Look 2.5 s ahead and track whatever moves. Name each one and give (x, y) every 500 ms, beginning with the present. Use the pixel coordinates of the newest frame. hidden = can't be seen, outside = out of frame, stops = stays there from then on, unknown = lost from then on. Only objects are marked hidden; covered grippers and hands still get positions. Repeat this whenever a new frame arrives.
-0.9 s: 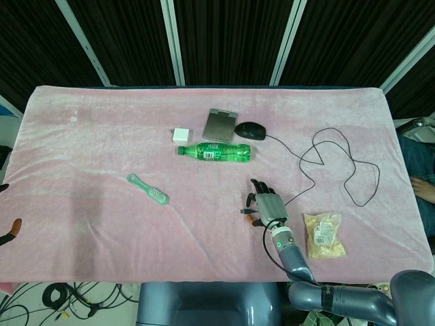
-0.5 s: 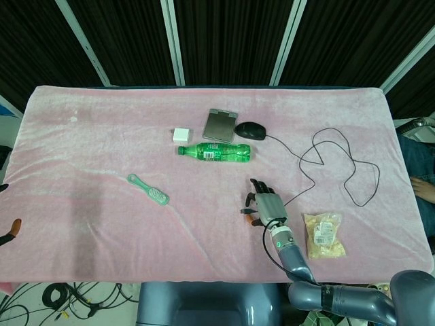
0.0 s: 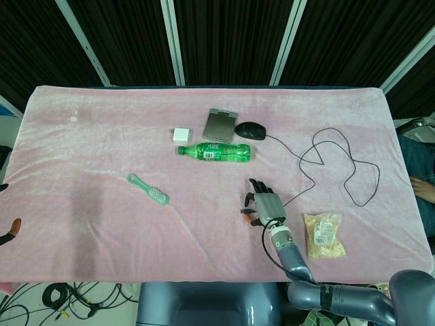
robot's right hand: (249, 201) (249, 202) (249, 202) (247, 201) (244, 198) (244, 192)

